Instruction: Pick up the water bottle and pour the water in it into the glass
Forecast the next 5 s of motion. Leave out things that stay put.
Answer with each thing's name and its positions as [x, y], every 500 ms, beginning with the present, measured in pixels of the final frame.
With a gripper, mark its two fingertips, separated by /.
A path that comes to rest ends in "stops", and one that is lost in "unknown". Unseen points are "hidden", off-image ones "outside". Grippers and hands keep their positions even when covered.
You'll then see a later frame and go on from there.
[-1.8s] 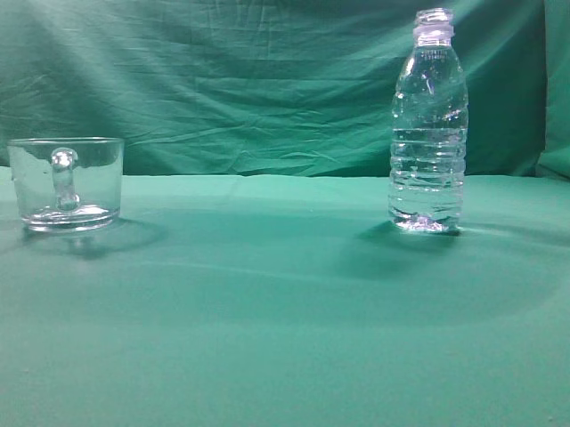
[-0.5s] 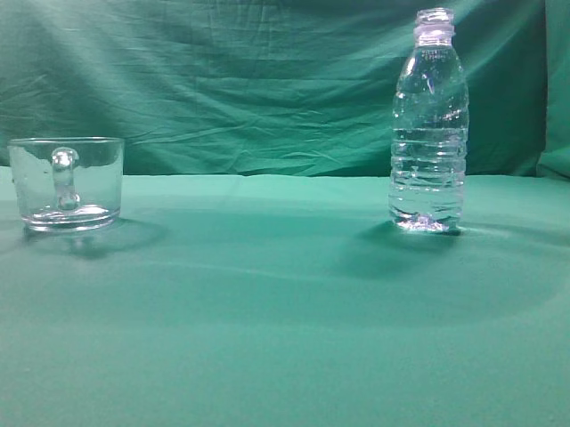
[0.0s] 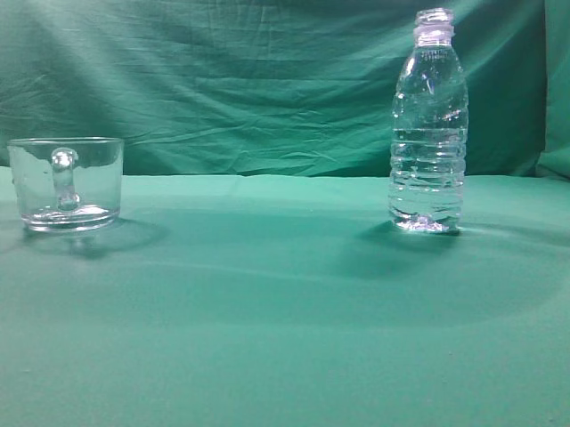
clear plastic water bottle: [429, 125] [429, 125] [429, 125] [429, 125] [432, 125] [390, 68] [327, 23] [221, 55] [175, 104] [177, 99] [179, 94]
robot's right gripper: outside outside [436, 182]/[488, 168] [377, 177]/[422, 165] [375, 172]/[396, 165] [368, 158]/[383, 152] [320, 86]/[336, 74] [258, 89]/[268, 73] [229, 101]/[234, 82] [227, 84]/[224, 63] [239, 66]/[234, 46]

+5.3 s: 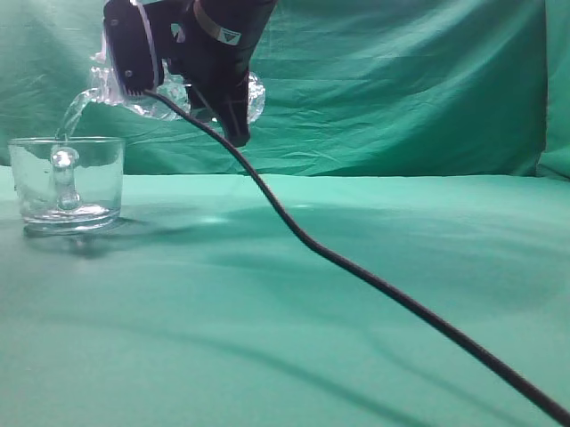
clear plastic water bottle: [180, 92] [180, 90] [178, 85] [212, 50] [303, 23] [371, 75] [428, 119] [427, 124] stops
robot's right gripper: [241, 57]/[234, 37] [241, 53]/[235, 36] [233, 67]/[232, 49] [249, 26]/[264, 15] [347, 61]/[360, 54] [394, 134]/[405, 125] [383, 172]/[393, 163] [377, 178]/[401, 159] [374, 129]/[409, 108] outside outside

